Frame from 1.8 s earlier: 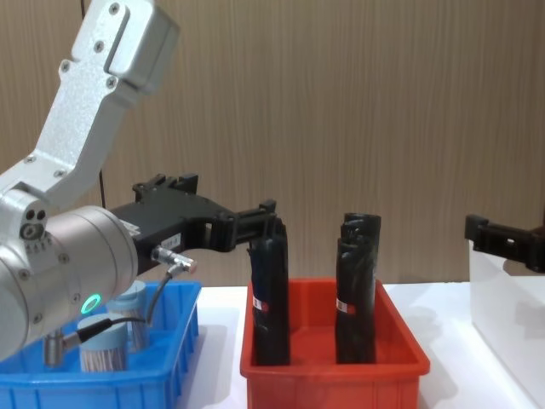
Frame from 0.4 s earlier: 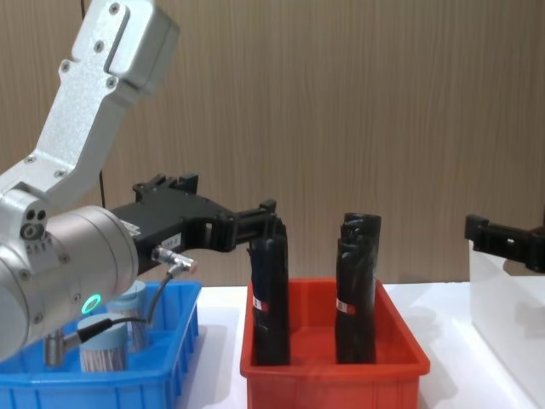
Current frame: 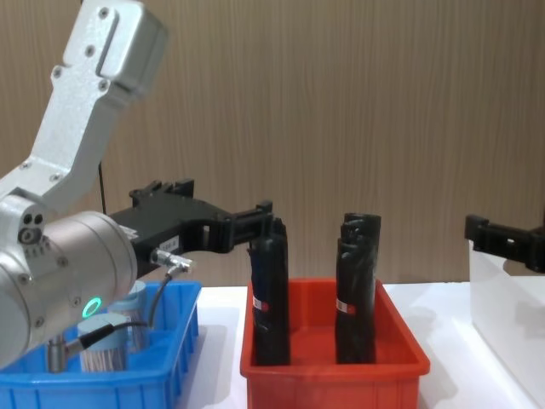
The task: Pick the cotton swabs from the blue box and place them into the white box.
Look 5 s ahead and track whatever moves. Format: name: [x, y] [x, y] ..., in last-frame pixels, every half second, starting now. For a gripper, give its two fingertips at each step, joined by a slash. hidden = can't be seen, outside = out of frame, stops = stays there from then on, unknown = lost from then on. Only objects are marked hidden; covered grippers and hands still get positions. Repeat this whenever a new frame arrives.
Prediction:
clear cotton swab jar with blue lid: [104, 349] [104, 349] [104, 349] [104, 349] [104, 349] [104, 349] [104, 349] [104, 349] [106, 349] [109, 336] [132, 280]
left gripper: [186, 188]/[267, 216] [154, 206]/[235, 224] [112, 231]/[194, 242] [75, 257]/[155, 264] [64, 276]/[139, 282] [65, 291]/[134, 297] [75, 302]/[138, 308] [86, 311]/[143, 316] [96, 314]/[143, 318] [102, 299]/[140, 302] [125, 238]/[162, 241]

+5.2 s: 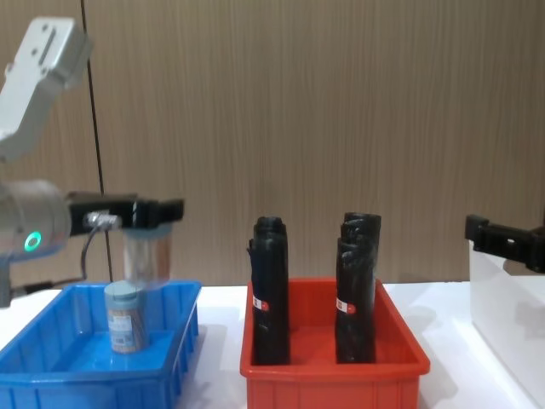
clear cotton swab jar with blue lid: [147, 251] [215, 192] [272, 154] [311, 139] [353, 122] [381, 101] [391, 95] [394, 93] stops
left gripper: [141, 207]/[177, 210] [206, 145]/[241, 142] [258, 103]/[296, 97] [297, 85]/[336, 80] [340, 66]/[379, 60] [370, 45]/[410, 37] [380, 39]/[420, 29] [383, 36]/[423, 27] stops
right gripper: [472, 228]/[543, 216] [472, 228]/[543, 216] [472, 228]/[543, 216] [472, 228]/[543, 216] [472, 228]/[543, 216] [472, 228]/[543, 216] [467, 223]/[542, 209] [451, 206]/[527, 185] [437, 176]/[509, 155] [415, 151]/[485, 131] [392, 140]/[461, 120]

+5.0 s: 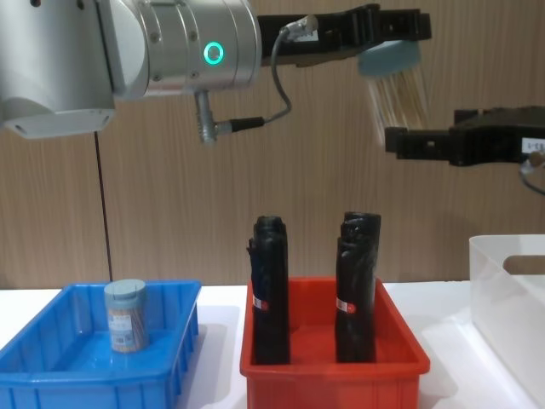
clear cotton swab jar with blue lid: [394, 92] [394, 92] [395, 92] [395, 92] [390, 92] [387, 91] [385, 87] [401, 104] [439, 128] [506, 158] [543, 174]
left gripper: [383, 36]/[424, 26] [383, 36]/[424, 26] [383, 36]/[424, 26] [383, 36]/[424, 26] [383, 36]/[424, 26] [382, 35]/[423, 26] [363, 45]/[434, 23] stops
right gripper: [392, 140]/[461, 120] [379, 137]/[447, 118] [372, 130]/[439, 112] [360, 129]/[427, 111] [353, 135]/[413, 118] [355, 132]/[397, 121] [353, 125]/[395, 115] [369, 143]/[412, 133] [407, 165]/[449, 155] [484, 190]/[513, 182] [535, 201]/[543, 194]

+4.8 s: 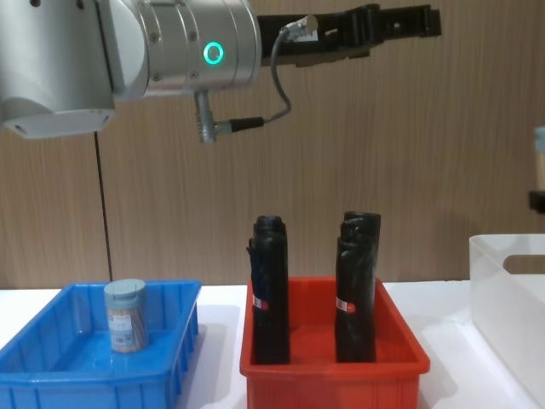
left gripper: [363, 45]/[434, 23] [363, 45]/[434, 23] [363, 45]/[434, 23] [363, 45]/[434, 23] [363, 45]/[434, 23] [363, 45]/[434, 23] [342, 66]/[415, 49] [278, 129]/[350, 135] [231, 158]/[307, 178] [192, 183]/[272, 213] [191, 184]/[270, 214]
right gripper: [535, 201]/[543, 194] outside outside outside outside outside outside [537, 249]/[543, 240] [501, 237]/[543, 227] [472, 228]/[543, 217] [466, 234]/[540, 222]

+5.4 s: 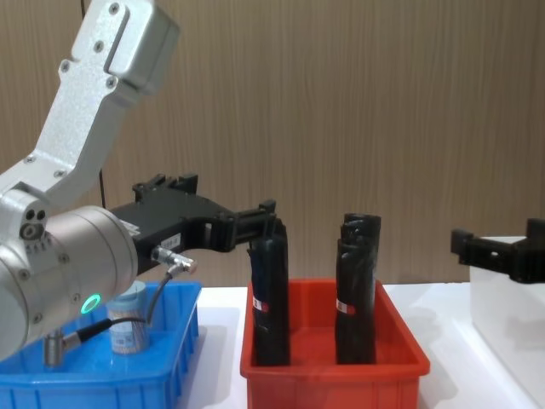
black roll of trash bags: [355, 308] [355, 308] [355, 308] [355, 308] [355, 308] [355, 308] [355, 308] [352, 307] [350, 289] [356, 229] [400, 164]
right gripper: [457, 242]/[533, 230] [424, 241]/[492, 231] [391, 242]/[451, 232] [361, 246]/[415, 237] [341, 251]/[392, 243] [332, 253]/[381, 247] [327, 256]/[376, 250] [330, 255]/[363, 250] [329, 234]/[358, 229] [340, 167]/[369, 164] [385, 98]/[414, 96]

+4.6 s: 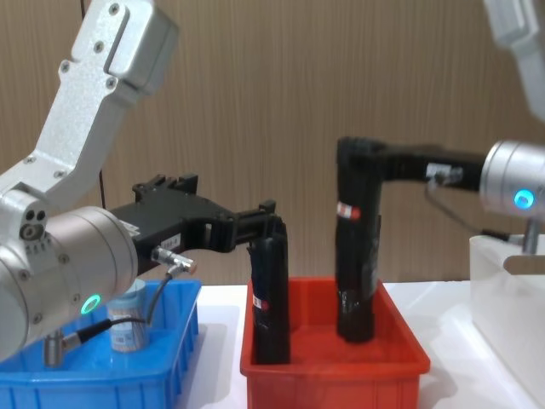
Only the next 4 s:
black roll of trash bags: [358, 215] [410, 152] [489, 123] hidden hidden hidden hidden hidden hidden
right gripper: [342, 152]/[371, 149] [395, 85]/[425, 83] [469, 56]/[502, 54] outside outside outside outside outside outside

